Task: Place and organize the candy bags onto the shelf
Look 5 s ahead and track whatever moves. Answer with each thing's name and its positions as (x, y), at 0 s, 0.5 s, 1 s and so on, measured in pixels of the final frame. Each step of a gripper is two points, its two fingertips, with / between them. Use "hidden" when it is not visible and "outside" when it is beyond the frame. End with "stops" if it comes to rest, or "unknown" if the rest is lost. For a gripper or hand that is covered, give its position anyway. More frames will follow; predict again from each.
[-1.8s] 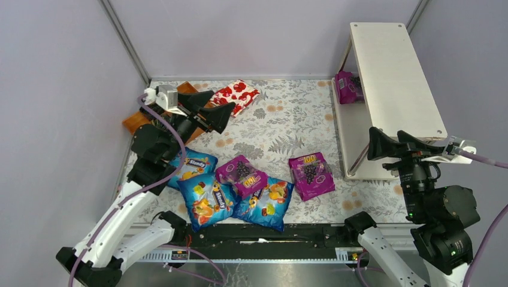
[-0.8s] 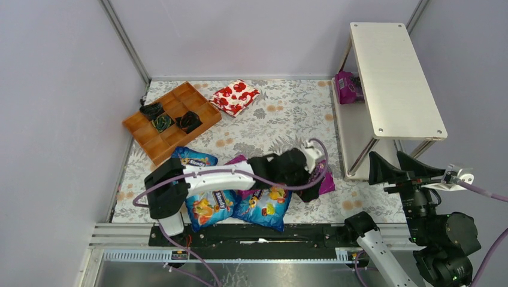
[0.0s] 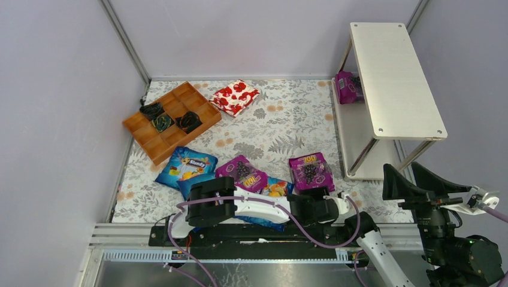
purple candy bag: (311, 176) (310, 170) (298, 154) (275, 143) (262, 138) (259, 138) (258, 140) stops
robot's left gripper: (310, 189)/(314, 202) (309, 187)/(310, 188) (297, 160)/(297, 160) (272, 146)/(272, 146) (262, 139)/(262, 139) (261, 139)/(261, 139) (262, 140)/(262, 140) (262, 141)/(262, 141) (262, 142)/(262, 142) (263, 142)/(263, 142) (249, 132)/(262, 131)
robot's right gripper: (387, 161)/(413, 159) (396, 157)/(418, 161) (375, 134)/(401, 138) (303, 113)/(323, 116) (277, 118)/(297, 124) (266, 122)/(284, 136) (262, 131)/(278, 146) (259, 132)/(275, 147) (259, 134)/(272, 147) (259, 138)/(268, 146) (261, 139)/(268, 146)

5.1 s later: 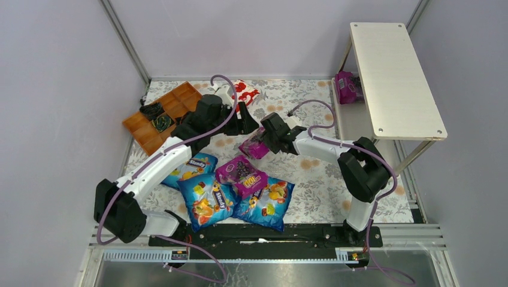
purple candy bag: (257, 143) (274, 142) (300, 123) (327, 105) (338, 108) (349, 110) (354, 114) (354, 115) (358, 116) stops
robot's right gripper: (261, 139)/(269, 145) (275, 133)/(283, 135) (298, 118)/(307, 117) (322, 103)/(327, 99) (342, 107)/(347, 103) (349, 115)/(359, 108) (334, 121)/(351, 110) (336, 118)/(347, 113) (345, 117)/(356, 112) (342, 120)/(360, 112) (337, 116)/(353, 109)

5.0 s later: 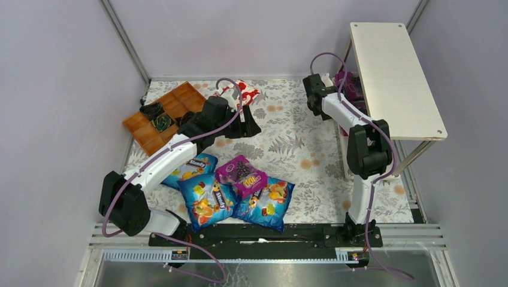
purple candy bag: (241, 176) (241, 176) (241, 176) (241, 176) (241, 176) (241, 176) (241, 176) (240, 171) (250, 159) stops
robot's left gripper: (245, 131)/(261, 130) (246, 131)/(261, 130) (245, 131)/(261, 130) (241, 130)/(258, 128) (228, 158)/(244, 158) (247, 193)/(257, 201) (243, 186)/(251, 195) (247, 181)/(247, 181) (250, 157)/(250, 157) (252, 160)/(252, 160) (256, 162)/(256, 162)
robot's right gripper: (338, 116)/(353, 109) (344, 117)/(359, 111) (331, 118)/(349, 110) (276, 163)/(296, 153) (268, 174)/(288, 168) (278, 158)/(299, 157) (283, 163)/(303, 163) (277, 155)/(297, 158) (249, 143)/(263, 152) (246, 154)/(264, 162) (241, 158)/(256, 166)

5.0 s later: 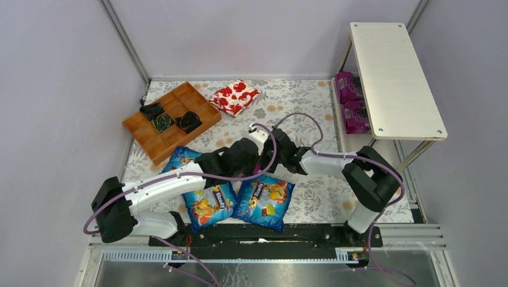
purple candy bag: (253, 158) (254, 159) (259, 158) (297, 152) (323, 156) (320, 156) (314, 159) (307, 161) (302, 163) (298, 163) (298, 158)
robot's left gripper: (256, 162)/(256, 162) (255, 158)/(263, 163) (225, 118)/(247, 124) (211, 120)/(234, 124) (208, 119)/(231, 123) (214, 121)/(237, 125) (221, 124)/(243, 129) (222, 124)/(244, 130) (223, 124)/(245, 130) (222, 124)/(244, 129) (218, 122)/(240, 127)
robot's right gripper: (241, 158)/(256, 166) (244, 159)/(254, 165) (253, 158)/(264, 159) (293, 133)/(305, 131) (306, 136)/(320, 130) (300, 146)/(322, 140) (305, 162)/(319, 156) (309, 160)/(310, 159) (285, 156)/(285, 156) (272, 159)/(292, 149) (281, 164)/(297, 152)

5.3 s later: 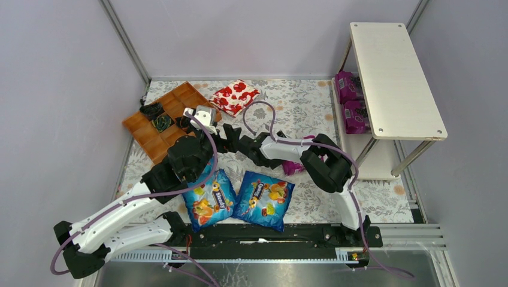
purple candy bag: (298, 155) (300, 152) (304, 145) (318, 133) (343, 137) (356, 140) (363, 142) stops
robot's right gripper: (285, 160)/(298, 150) (292, 155)/(299, 150) (296, 143)/(301, 140) (312, 131)/(315, 128) (341, 130)/(344, 128) (349, 139)/(351, 136) (360, 136)/(363, 134) (357, 142)/(362, 138) (345, 148)/(360, 138) (344, 146)/(348, 143) (353, 145)/(355, 144)

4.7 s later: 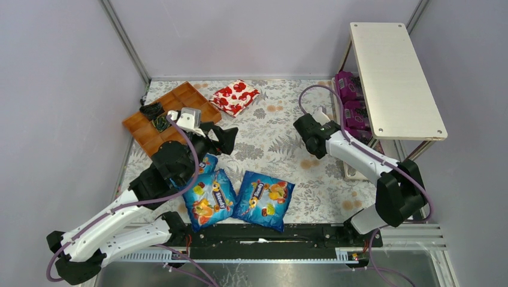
blue candy bag: (264, 201) (264, 201) (264, 201) (264, 201) (264, 201) (264, 201) (264, 201) (265, 197) (270, 188) (272, 181) (271, 181)
robot's left gripper: (215, 122)/(237, 127) (215, 122)/(237, 127) (215, 122)/(237, 127) (217, 122)/(240, 128) (223, 130)/(246, 135) (232, 163)/(254, 167) (237, 195)/(252, 197) (248, 199)/(256, 199) (253, 178)/(261, 178) (237, 177)/(254, 175) (251, 177)/(266, 184)
robot's right gripper: (349, 143)/(351, 142) (357, 146)/(358, 145) (358, 144)/(360, 143) (339, 147)/(351, 140) (282, 180)/(304, 175) (275, 196)/(294, 198) (273, 201)/(289, 208) (261, 193)/(273, 201) (279, 181)/(294, 189) (282, 191)/(300, 195) (285, 183)/(303, 189)

